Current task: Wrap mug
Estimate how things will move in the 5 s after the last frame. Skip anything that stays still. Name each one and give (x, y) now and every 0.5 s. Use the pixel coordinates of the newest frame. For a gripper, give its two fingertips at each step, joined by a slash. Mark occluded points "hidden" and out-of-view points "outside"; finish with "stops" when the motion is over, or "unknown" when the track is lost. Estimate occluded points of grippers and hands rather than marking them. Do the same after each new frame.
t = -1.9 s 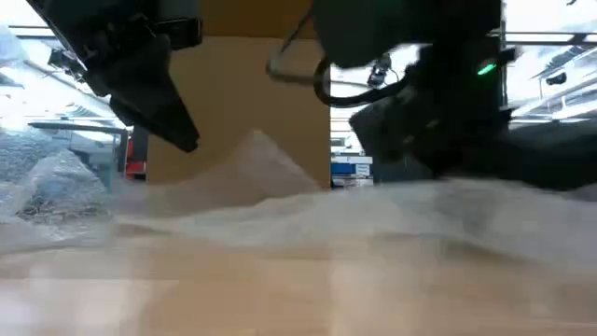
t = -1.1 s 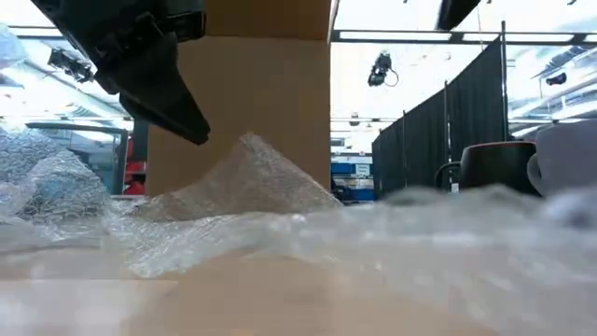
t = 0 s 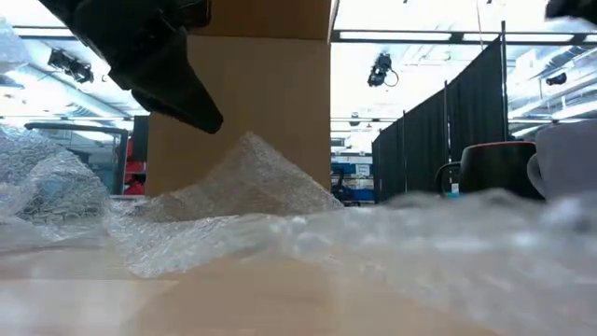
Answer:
gray faceted mug: (578, 174) (578, 174) (543, 143) (499, 131) (439, 145) (400, 158) (441, 171) (438, 154) (429, 141) (427, 136) (420, 120)
clear bubble wrap sheet: (387, 237) (387, 237) (387, 238) (385, 240) (381, 244) (379, 243) (386, 226) (387, 222) (391, 222) (398, 224) (400, 229)
brown cardboard box: (240, 110) (240, 110) (240, 110) (240, 110) (240, 110) (244, 110) (263, 110) (269, 110) (271, 110) (274, 110) (284, 110)
left gripper: (220, 121)/(213, 131) (225, 118)/(218, 127) (181, 115)/(175, 121) (150, 126)/(144, 129) (138, 157)/(133, 159) (138, 181)/(134, 184) (192, 183)/(187, 185) (207, 188)/(197, 190) (214, 203)/(202, 204) (220, 213)/(210, 214) (217, 198)/(211, 198)
right gripper: outside (595, 140)/(580, 135) (575, 117)/(559, 110) (541, 109)/(526, 101) (490, 126)/(477, 116) (456, 142)/(445, 131) (493, 157)/(480, 148) (486, 138)/(474, 130) (476, 124)/(465, 115) (476, 118)/(466, 109) (474, 98)/(464, 89)

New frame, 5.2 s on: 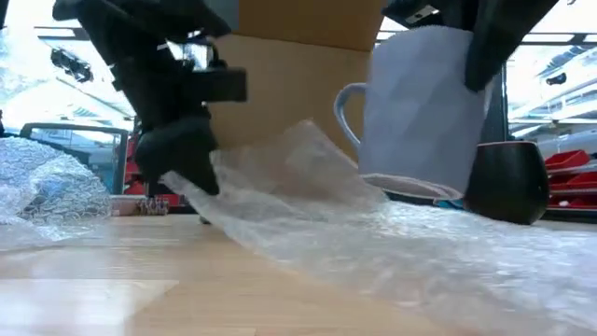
gray faceted mug: (418, 113) (386, 101) (401, 127) (412, 153) (408, 169) (410, 171) stops
clear bubble wrap sheet: (401, 231) (387, 226) (375, 206) (387, 196) (403, 196) (410, 195) (417, 194) (424, 192) (421, 194) (419, 195) (417, 197)
left gripper: (215, 191)/(211, 191) (224, 130)/(219, 131) (242, 66)/(237, 68) (283, 40)/(278, 43) (329, 38)/(324, 41) (359, 35)/(354, 39) (387, 36)/(381, 41) (417, 49)/(410, 56) (418, 44)/(411, 52) (411, 35)/(405, 43) (405, 27)/(399, 33)
right gripper: (474, 90)/(464, 80) (431, 77)/(422, 65) (448, 107)/(437, 95) (460, 132)/(448, 122) (465, 142)/(450, 132) (475, 126)/(449, 119) (484, 108)/(448, 105) outside (449, 10)/(429, 11) (449, 45)/(429, 42) (448, 80)/(429, 73)

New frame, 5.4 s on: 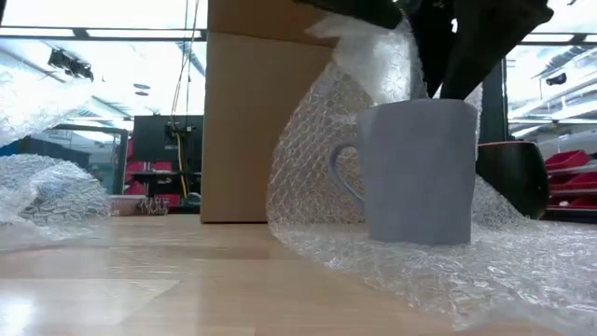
clear bubble wrap sheet: (415, 198) (415, 200) (415, 199) (416, 198) (417, 199) (420, 201) (422, 201) (422, 203) (424, 203) (429, 205) (429, 205)
left gripper: (400, 20)/(394, 25) outside outside (351, 16)/(339, 24) (377, 39)/(369, 47) (381, 4)/(367, 10) outside outside (285, 48)/(279, 52) (306, 56)/(301, 61) (301, 161)/(297, 167)
right gripper: (448, 108)/(429, 98) (452, 110)/(435, 99) (461, 98)/(441, 90) (459, 78)/(438, 75) (431, 81)/(415, 77) (446, 112)/(433, 107) (446, 103)/(432, 98) (388, 22)/(378, 24) (448, 101)/(435, 97) (448, 149)/(437, 145) (450, 117)/(438, 112)

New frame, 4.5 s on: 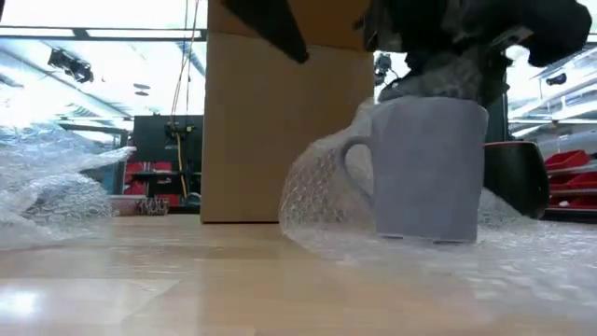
left gripper: (306, 56)/(301, 61) (301, 161)/(297, 167) (308, 144)/(302, 150) (314, 127)/(308, 133) (320, 110)/(313, 116) (309, 120)/(301, 125) (309, 120)/(301, 125) (310, 119)/(302, 124) (326, 107)/(318, 113) (342, 104)/(334, 110) (346, 108)/(338, 113)
right gripper: (448, 149)/(437, 145) (450, 117)/(438, 112) (448, 125)/(437, 121) (446, 133)/(435, 129) (445, 142)/(434, 138) (424, 53)/(417, 50) (455, 84)/(437, 91) (438, 106)/(426, 105) (440, 154)/(428, 150) (434, 142)/(422, 138) (419, 112)/(409, 110)

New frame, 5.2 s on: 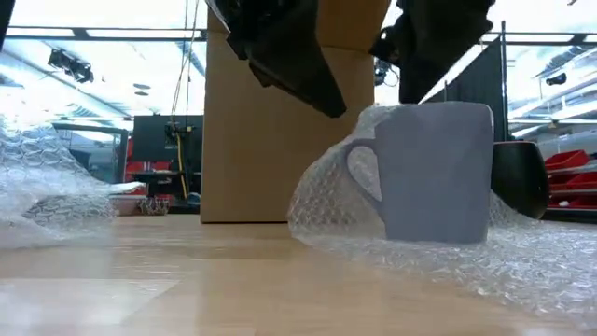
gray faceted mug: (429, 173) (444, 172) (478, 166) (493, 164) (487, 169) stops
clear bubble wrap sheet: (434, 208) (444, 206) (469, 200) (481, 195) (476, 196) (474, 193) (471, 187) (469, 182) stops
left gripper: (344, 110)/(336, 115) (370, 118)/(361, 123) (398, 118)/(390, 125) (362, 132)/(355, 139) (341, 185)/(334, 191) (376, 166)/(369, 172) (399, 114)/(394, 119) (438, 74)/(433, 81) (453, 54)/(447, 62) (462, 55)/(456, 63) (467, 60)/(461, 69)
right gripper: (412, 106)/(404, 105) (459, 153)/(448, 149) (493, 169)/(482, 165) (505, 164)/(494, 160) (496, 125)/(484, 122) (483, 109)/(472, 105) (493, 114)/(481, 110) (489, 105)/(478, 101) (482, 48)/(473, 46) (474, 64)/(465, 61) (471, 74)/(461, 70)

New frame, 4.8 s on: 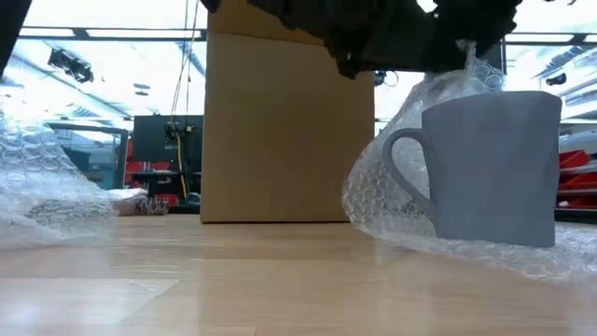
brown cardboard box: (288, 110) (288, 110) (288, 110) (288, 110) (288, 110) (287, 110) (279, 110) stops
left gripper: (467, 58)/(461, 66) (467, 64)/(461, 72) (465, 79)/(457, 88) (464, 85)/(456, 93) (464, 91)/(456, 98) (463, 96)/(454, 103) (458, 99)/(449, 107) (452, 101)/(444, 108) (445, 100)/(437, 107) (428, 84)/(422, 90) (397, 59)/(390, 65)
right gripper: (471, 84)/(461, 79) (472, 60)/(461, 56) (508, 119)/(496, 115) (496, 105)/(486, 101) (484, 90)/(475, 88) (473, 81)/(465, 80) (468, 95)/(457, 91) (474, 82)/(463, 78) (496, 91)/(482, 88) (501, 93)/(487, 90) (501, 93)/(487, 90)

